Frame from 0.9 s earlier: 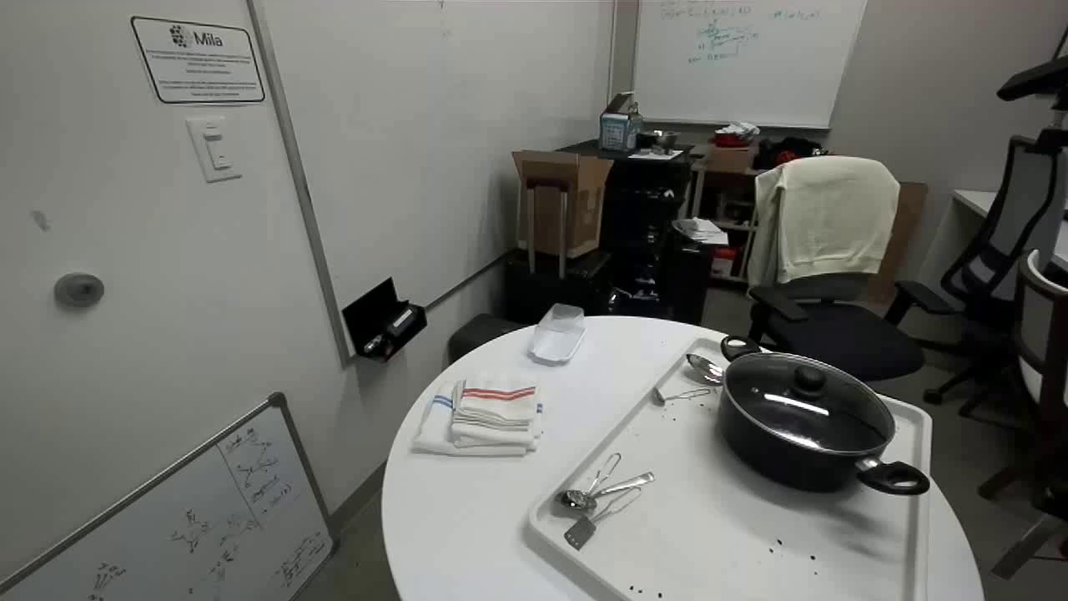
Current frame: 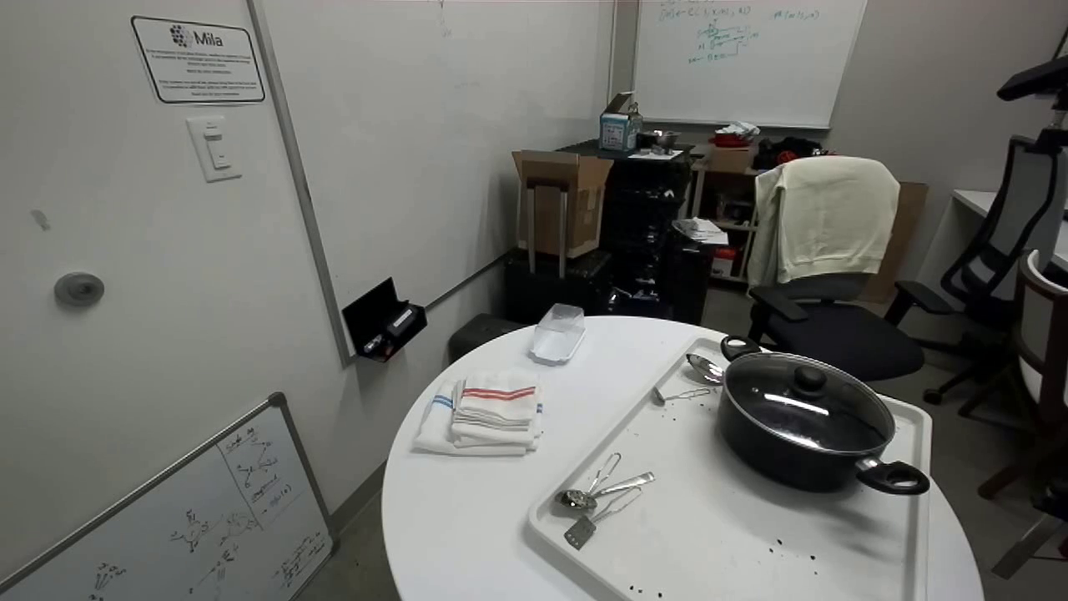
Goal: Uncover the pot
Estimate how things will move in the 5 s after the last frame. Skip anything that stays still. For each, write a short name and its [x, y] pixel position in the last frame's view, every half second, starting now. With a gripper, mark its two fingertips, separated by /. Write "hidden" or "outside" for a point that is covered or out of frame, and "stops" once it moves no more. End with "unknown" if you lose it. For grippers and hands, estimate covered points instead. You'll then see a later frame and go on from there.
glass pot lid: [808, 401] [808, 401] [808, 401] [808, 401] [808, 401] [807, 400] [804, 395] [801, 391] [799, 389] [798, 406] [792, 460]
gripper: outside [983, 265]/[952, 277] [903, 307]/[856, 317] [865, 339]/[813, 344] [841, 362]/[789, 366] [823, 379]/[776, 383] [810, 376]/[780, 377] [808, 373]/[780, 373] [808, 359]/[780, 359] [804, 374]/[777, 376] [792, 415]/[766, 425]

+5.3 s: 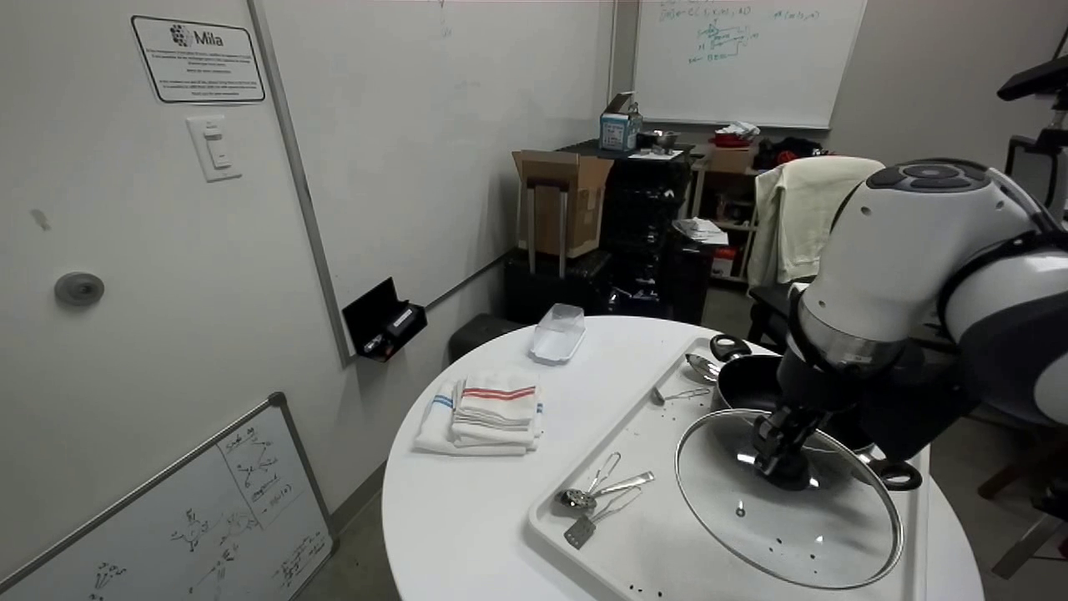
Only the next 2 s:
glass pot lid: [788, 496] [766, 524] [745, 536] [738, 543] [738, 543]
gripper: [784, 450]/[760, 466] [764, 485]/[742, 504] [746, 507]/[723, 523] [738, 510]/[712, 528] [756, 489]/[718, 519]

